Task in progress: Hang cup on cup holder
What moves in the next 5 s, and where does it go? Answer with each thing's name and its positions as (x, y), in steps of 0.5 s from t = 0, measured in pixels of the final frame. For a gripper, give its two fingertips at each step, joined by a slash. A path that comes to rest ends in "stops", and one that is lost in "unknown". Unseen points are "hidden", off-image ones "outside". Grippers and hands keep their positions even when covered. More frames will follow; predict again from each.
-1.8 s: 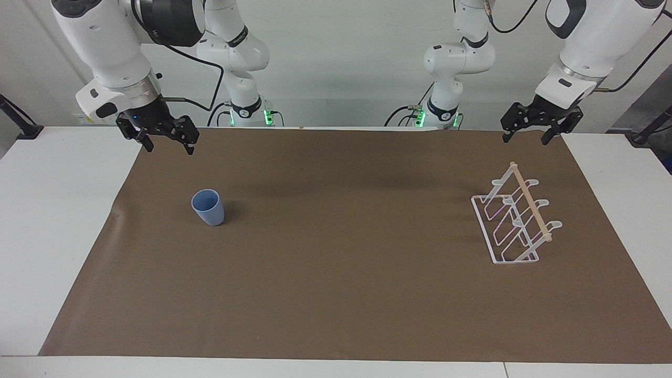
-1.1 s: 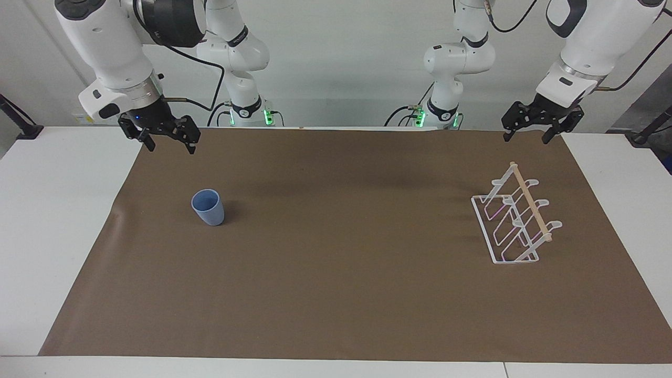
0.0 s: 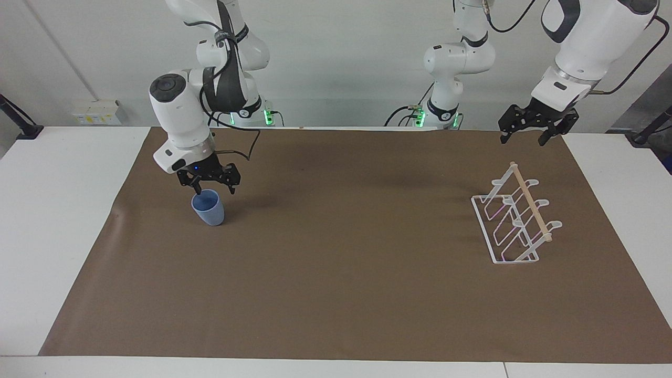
blue cup: (208, 207) (208, 207) (208, 207) (212, 206) (215, 207) (246, 197) (281, 183) (338, 161) (393, 140) (423, 126) (432, 121)
robot's left gripper: (506, 140)/(541, 141) (506, 139)/(541, 140) (506, 139)/(541, 140) (505, 140)/(540, 141) (504, 140)/(539, 141) (502, 139)/(537, 140) (490, 139)/(519, 137) (477, 144)/(486, 132) (476, 146)/(463, 126) (468, 143)/(454, 121) (468, 138)/(455, 117)
robot's right gripper: (201, 192)/(232, 191) (207, 202)/(237, 201) (213, 204)/(237, 203) (224, 205)/(226, 205) (226, 202)/(228, 202) (255, 189)/(256, 189) (296, 169)/(297, 167) (345, 145)/(346, 143) (398, 126)/(399, 124) (429, 107)/(430, 105) (430, 106)/(431, 104)

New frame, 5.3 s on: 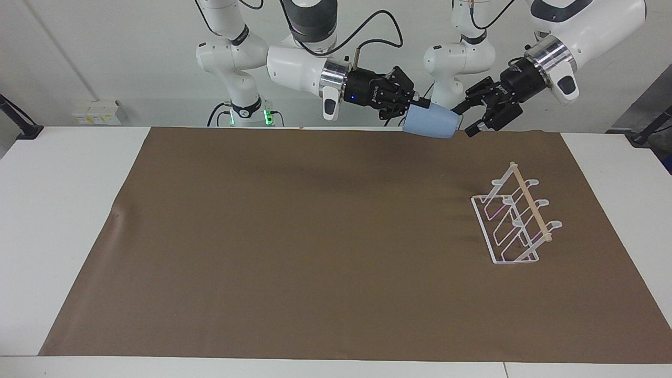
blue cup: (432, 121) (430, 122) (428, 122) (429, 122) (429, 123) (430, 123) (441, 130) (481, 154) (526, 173) (542, 192) (539, 208)
robot's left gripper: (469, 133)/(456, 114) (446, 131)/(439, 114) (439, 131)/(435, 115) (438, 131)/(436, 119) (438, 131)/(436, 119) (439, 131)/(437, 120) (453, 143)/(454, 131) (489, 161)/(495, 148) (530, 176)/(539, 163) (544, 204)/(556, 189) (543, 220)/(556, 204)
robot's right gripper: (430, 106)/(431, 104) (430, 107)/(431, 105) (430, 107)/(430, 105) (430, 108)/(430, 106) (430, 108)/(430, 106) (420, 120)/(429, 101) (396, 140)/(420, 108) (328, 176)/(353, 149) (244, 191)/(273, 170) (169, 170)/(208, 162) (158, 153)/(196, 153)

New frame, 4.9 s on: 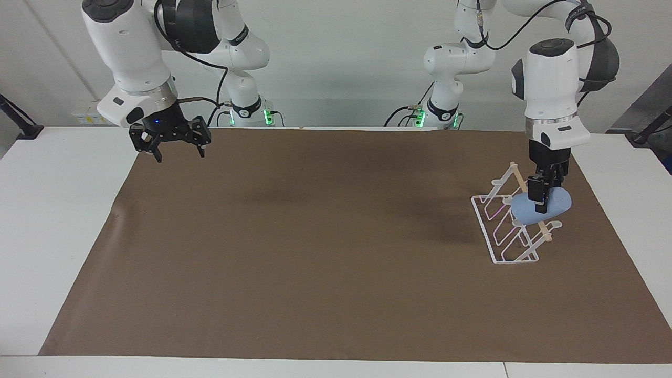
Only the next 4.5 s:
blue cup: (540, 206) (534, 217) (527, 217) (516, 228) (509, 234) stops
robot's left gripper: (545, 216)/(557, 200) (535, 223)/(548, 208) (529, 224)/(543, 208) (524, 224)/(544, 204) (507, 217)/(531, 202) (517, 183)/(549, 174) (521, 153)/(558, 148) (505, 149)/(541, 148) (510, 147)/(545, 147) (506, 138)/(543, 138)

